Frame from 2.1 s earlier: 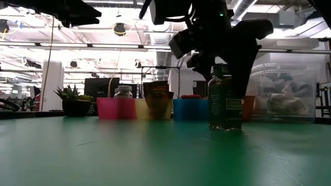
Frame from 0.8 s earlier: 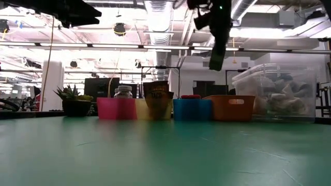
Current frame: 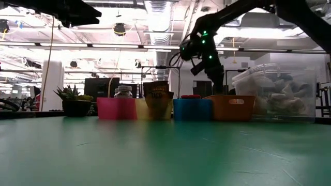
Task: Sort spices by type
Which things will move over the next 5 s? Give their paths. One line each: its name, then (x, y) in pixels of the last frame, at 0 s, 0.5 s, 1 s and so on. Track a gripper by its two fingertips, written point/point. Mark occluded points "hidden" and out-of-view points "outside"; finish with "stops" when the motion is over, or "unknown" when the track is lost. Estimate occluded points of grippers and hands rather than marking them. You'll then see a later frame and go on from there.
spice jar with silver cap and green label: (218, 96) (217, 104) stops
robot's right gripper: (221, 93)/(221, 90) (221, 101)/(220, 98) (224, 101)/(223, 98) (222, 83)/(222, 81) (232, 51)/(227, 55) (299, 54)/(289, 59) outside/(315, 56) outside/(329, 71) outside outside (330, 95)/(307, 95)

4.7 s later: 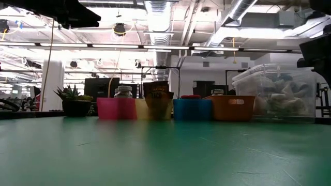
spice jar with dark green cap: hidden (281, 80) (239, 71) (226, 76) (230, 97) (232, 101) (234, 102) (236, 102) stops
robot's left gripper: (100, 24)/(101, 19) (100, 22)/(102, 18) (100, 22)/(102, 18) (100, 23)/(102, 18) (100, 23)/(101, 19) (100, 24)/(101, 19) (100, 25)/(101, 21) (100, 25)/(101, 21) (102, 25)/(103, 21) (103, 36)/(103, 28) (92, 29)/(91, 19)
robot's right gripper: outside (286, 85)/(271, 84) (241, 77)/(234, 76) (230, 82)/(224, 80) (234, 99)/(228, 96) (234, 104)/(229, 102) (242, 103)/(232, 102) (233, 86)/(226, 85) (212, 59)/(216, 63) (234, 49)/(236, 60) (251, 39)/(248, 53)

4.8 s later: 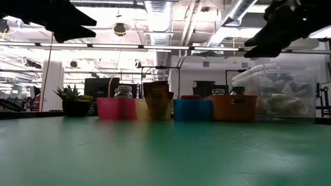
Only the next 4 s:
robot's left gripper: (97, 34)/(97, 24) (86, 31)/(82, 22) (80, 26)/(67, 16) (76, 30)/(60, 17) (74, 47)/(58, 40) stops
robot's right gripper: (243, 44)/(243, 56) (259, 35)/(255, 49) (263, 31)/(259, 47) (261, 32)/(259, 47) (262, 42)/(260, 55) (263, 47)/(261, 58) stops

